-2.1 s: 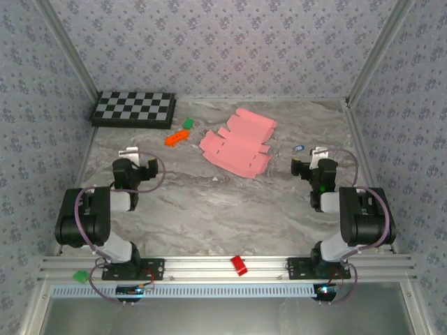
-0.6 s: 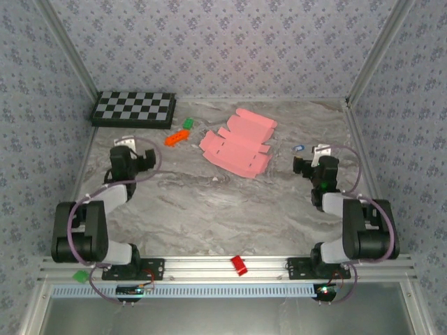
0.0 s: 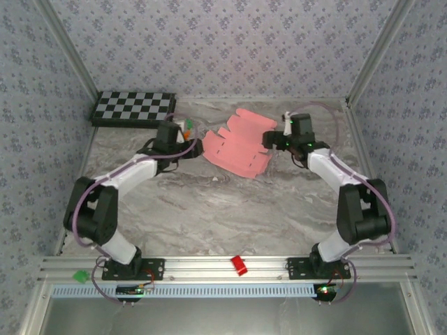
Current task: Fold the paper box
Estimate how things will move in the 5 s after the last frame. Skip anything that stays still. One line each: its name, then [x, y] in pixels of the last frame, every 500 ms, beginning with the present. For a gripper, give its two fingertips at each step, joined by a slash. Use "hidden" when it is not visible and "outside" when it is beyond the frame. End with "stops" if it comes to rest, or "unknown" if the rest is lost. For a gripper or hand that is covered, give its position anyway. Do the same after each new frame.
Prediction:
pink paper box: [239, 144] [239, 144] [239, 144] [236, 156] [233, 170] [231, 172] [231, 172] [233, 172] [232, 175] stops
robot's left gripper: [184, 147]/[198, 145] [226, 150]/[226, 150] [227, 160]/[227, 160] [218, 168]/[218, 168] [204, 175]/[204, 175] [201, 172]/[202, 172] [210, 178]/[210, 178] [212, 176]/[212, 176] [220, 156]/[220, 156] [227, 156]/[229, 156] [213, 142]/[218, 142]
robot's right gripper: [268, 137]/[291, 138] [254, 138]/[258, 138] [246, 150]/[248, 150] [240, 164]/[242, 163] [226, 184]/[228, 183] [233, 158]/[235, 158] [246, 160]/[247, 160] [254, 171]/[254, 171] [241, 189]/[241, 189] [235, 189]/[235, 189] [237, 168]/[237, 168]

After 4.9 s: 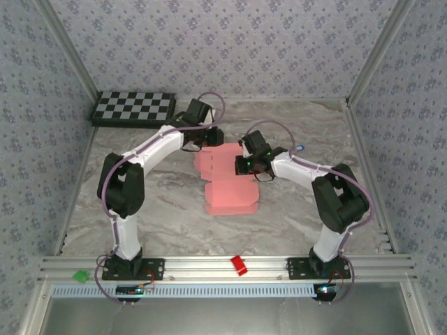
robot's left gripper: [215, 141]/[220, 140] [208, 150]/[215, 148] [202, 151]/[210, 149] [196, 148]/[206, 145] [197, 146]/[207, 143] [200, 146]/[209, 145] [206, 144]/[215, 144] [216, 139]/[224, 139] [217, 143]/[225, 143] [204, 141]/[214, 141] [184, 165]/[197, 163]
robot's right gripper: [238, 168]/[238, 168] [236, 173]/[236, 173] [232, 175]/[232, 175] stops

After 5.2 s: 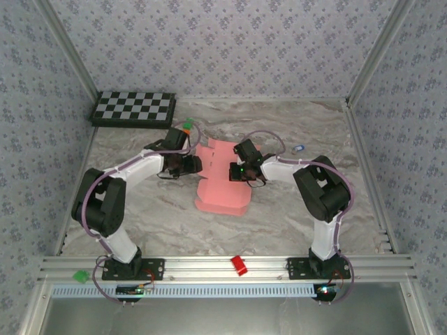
robot's left gripper: [186, 171]/[198, 168] [194, 173]/[203, 171] [198, 171]/[206, 169] [204, 172]/[211, 170] [210, 171]/[216, 170] [205, 168]/[213, 167] [215, 171]/[215, 171] [217, 185]/[217, 185] [212, 184]/[212, 184] [219, 179]/[219, 179] [225, 181]/[225, 181]
robot's right gripper: [233, 176]/[233, 176] [233, 176]/[233, 176] [233, 176]/[233, 176] [233, 176]/[233, 176] [233, 176]/[233, 176] [235, 178]/[236, 178] [240, 167]/[240, 167] [245, 166]/[245, 166] [247, 175]/[247, 175] [252, 159]/[254, 159] [253, 158]/[263, 157]

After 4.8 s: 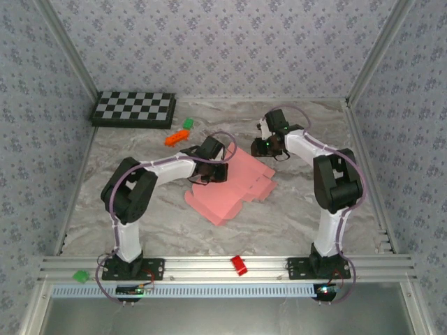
pink paper box: [230, 182] [230, 182] [230, 182] [230, 182] [230, 182] [232, 177] stops
robot's left gripper: [224, 178]/[224, 178] [224, 181]/[224, 181] [224, 181]/[224, 181] [224, 181]/[224, 181] [224, 181]/[224, 181] [223, 180]/[223, 180] [208, 184]/[209, 184] [209, 190]/[209, 190] [214, 191]/[214, 191] [218, 190]/[218, 190] [219, 189]/[219, 189]
robot's right gripper: [254, 153]/[261, 153] [253, 158]/[262, 157] [251, 159]/[260, 158] [251, 160]/[256, 160] [253, 157]/[254, 157] [254, 153]/[254, 152] [251, 148]/[251, 148] [247, 146]/[247, 146] [242, 153]/[242, 153] [239, 155]/[239, 155] [239, 155]/[239, 155]

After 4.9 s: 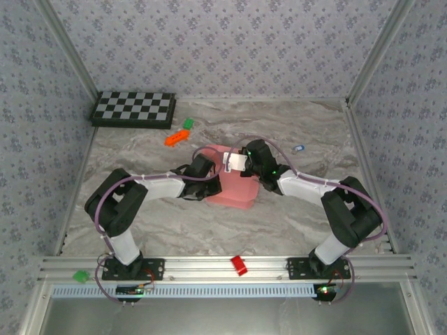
robot's left gripper: [219, 189]/[219, 189] [210, 178]/[217, 177] [176, 161]/[186, 157] [185, 157]/[195, 155] [194, 160]/[202, 158] [200, 159]/[208, 158] [193, 156]/[199, 155] [193, 148]/[198, 146] [203, 150]/[207, 149] [206, 157]/[210, 155] [207, 157]/[211, 155]

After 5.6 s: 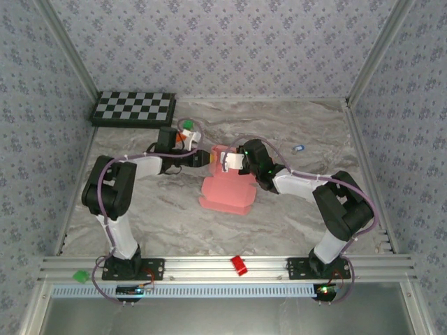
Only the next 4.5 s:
robot's left gripper: [209, 158]/[213, 158] [211, 161]/[216, 162] [209, 160]/[215, 162] [208, 163]/[214, 165] stops

